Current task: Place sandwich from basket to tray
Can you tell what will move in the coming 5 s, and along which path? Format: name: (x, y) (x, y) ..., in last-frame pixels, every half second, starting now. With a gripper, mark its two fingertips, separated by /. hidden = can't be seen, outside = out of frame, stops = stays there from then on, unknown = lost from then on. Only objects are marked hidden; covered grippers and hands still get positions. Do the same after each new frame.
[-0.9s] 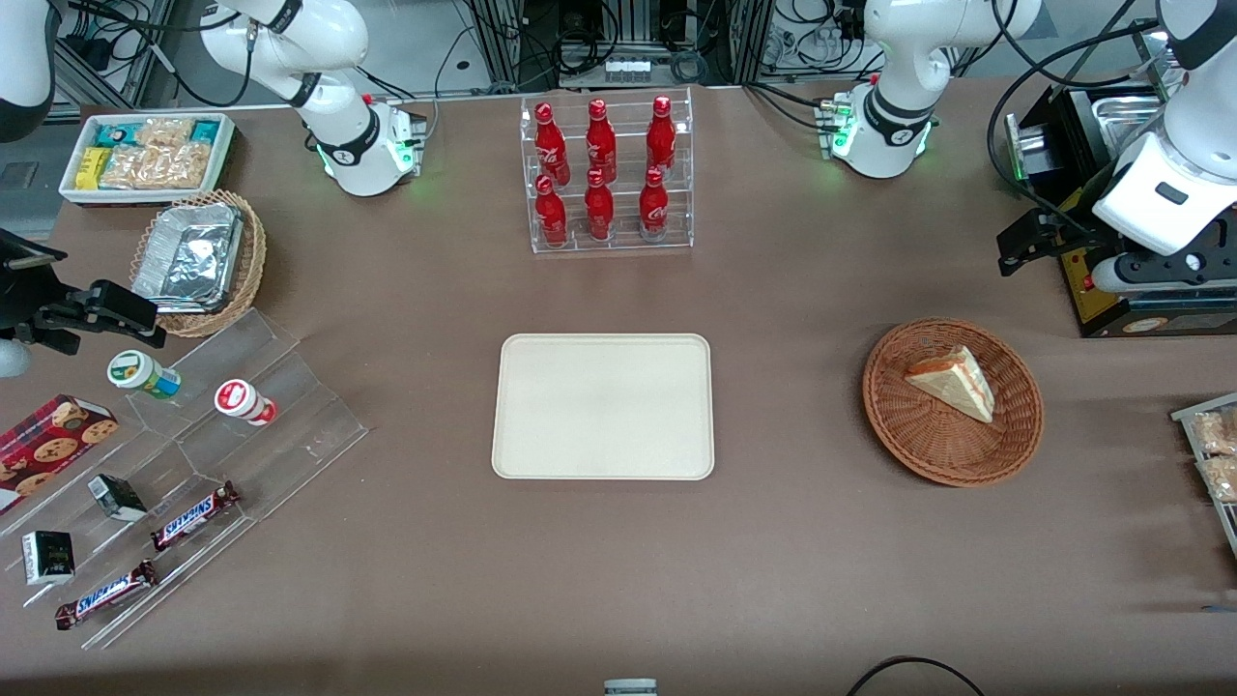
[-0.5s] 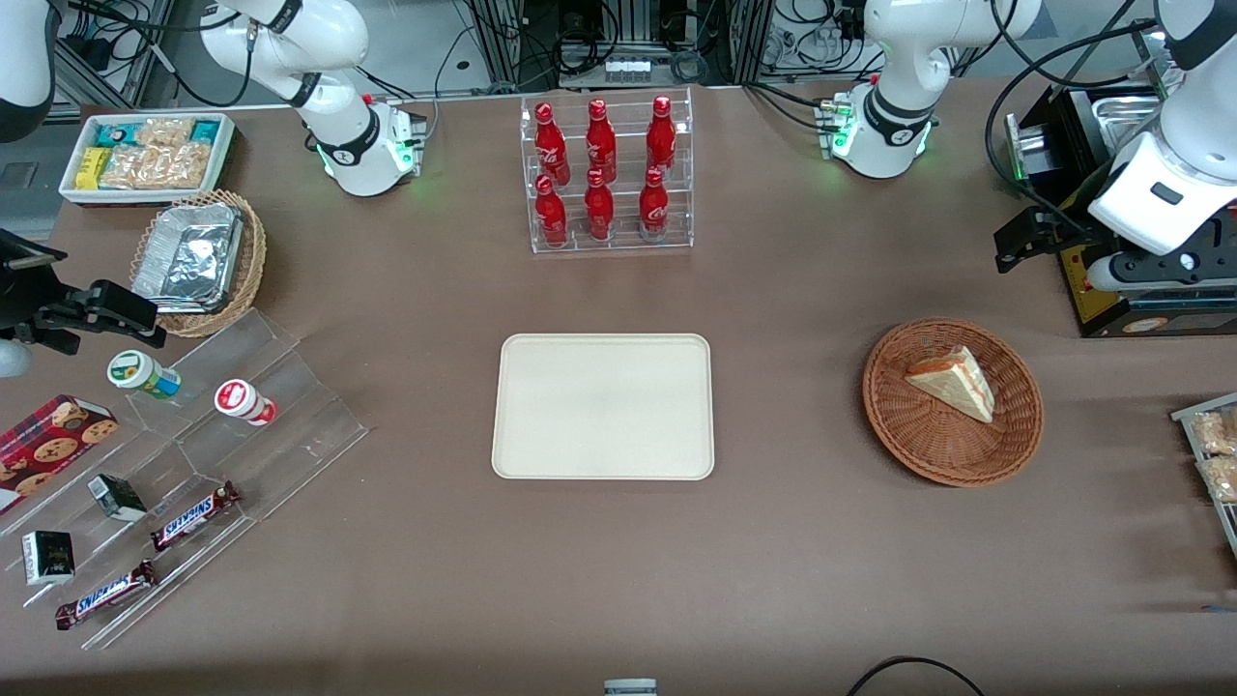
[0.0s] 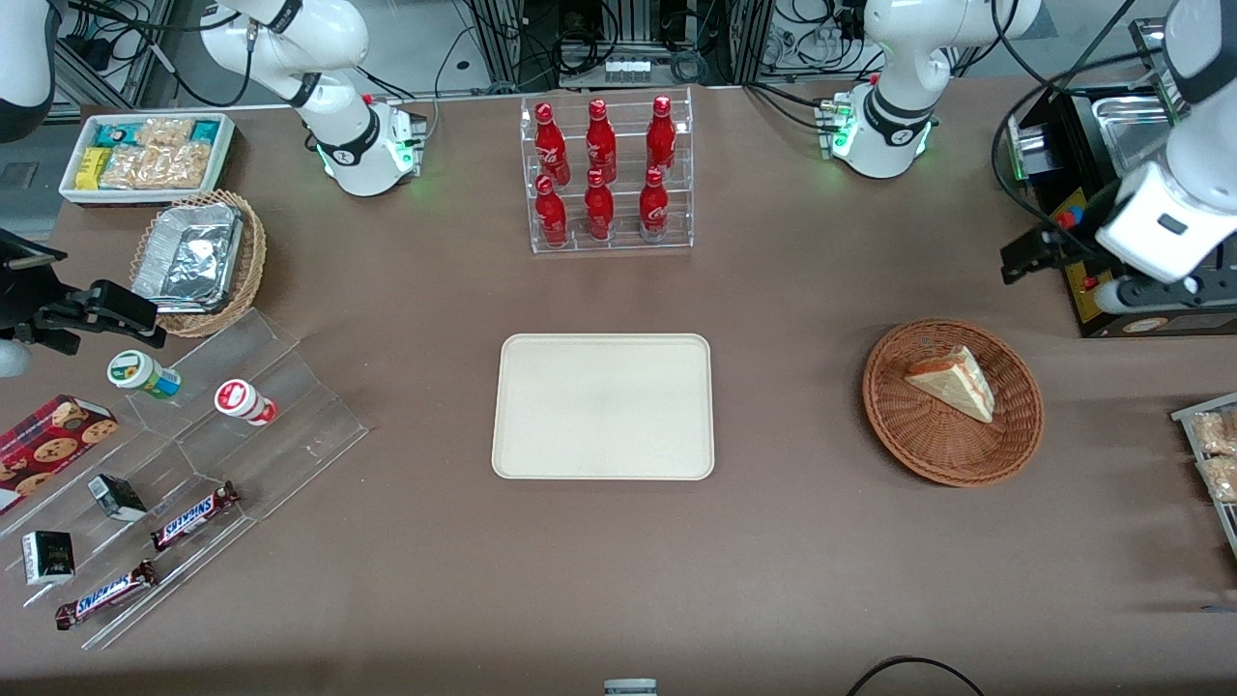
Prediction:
triangular sandwich: (957, 383) (957, 383) (957, 383) (957, 383) (957, 383) (957, 383) (939, 385) (863, 395) (787, 406) (723, 413) (704, 408)
right gripper: (1003, 251)/(1007, 280) (1018, 311)/(1024, 324) (996, 359)/(1003, 372) (977, 382)/(988, 396) (964, 383)/(976, 398) (951, 383)/(964, 401) (923, 386)/(938, 404) (847, 402)/(868, 413) (771, 417)/(798, 422) (707, 428)/(738, 428) (689, 425)/(720, 425)

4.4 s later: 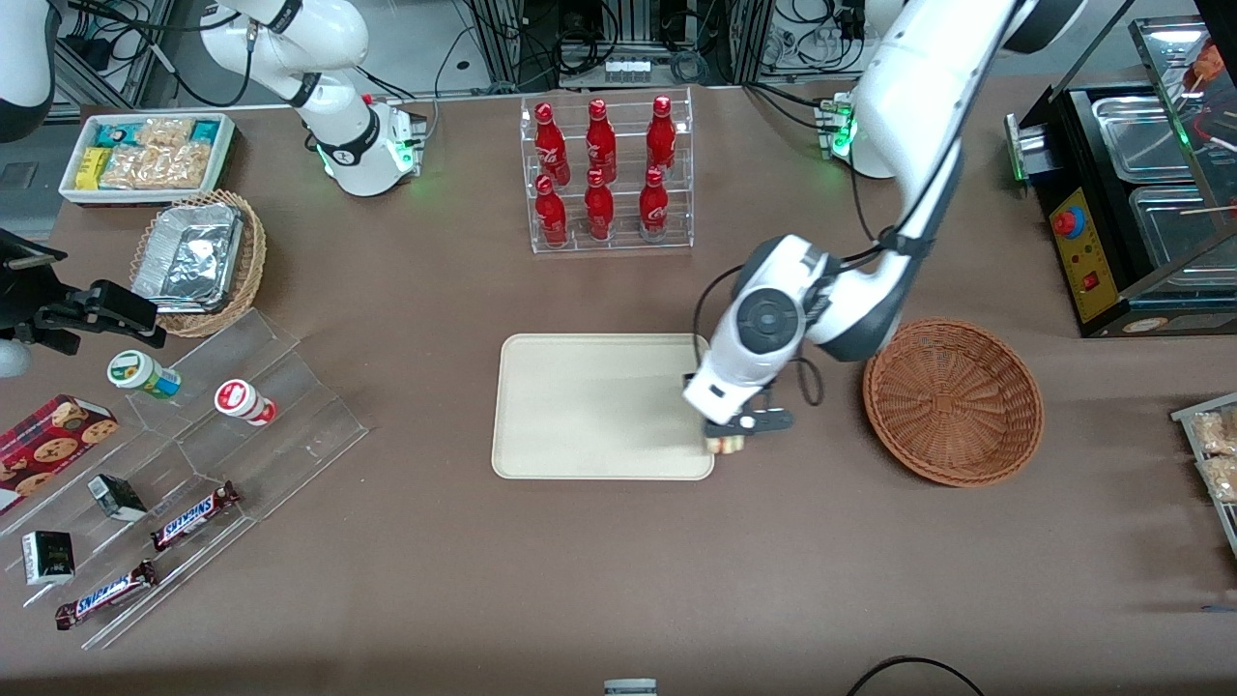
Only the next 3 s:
triangular sandwich: (727, 414) (708, 409) (690, 405) (671, 400) stops
right gripper: (711, 429)/(742, 429) (693, 425)/(724, 425) (674, 422)/(705, 422) (656, 418)/(687, 418) (736, 400)/(759, 406) (819, 382)/(834, 395) (902, 364)/(908, 383)

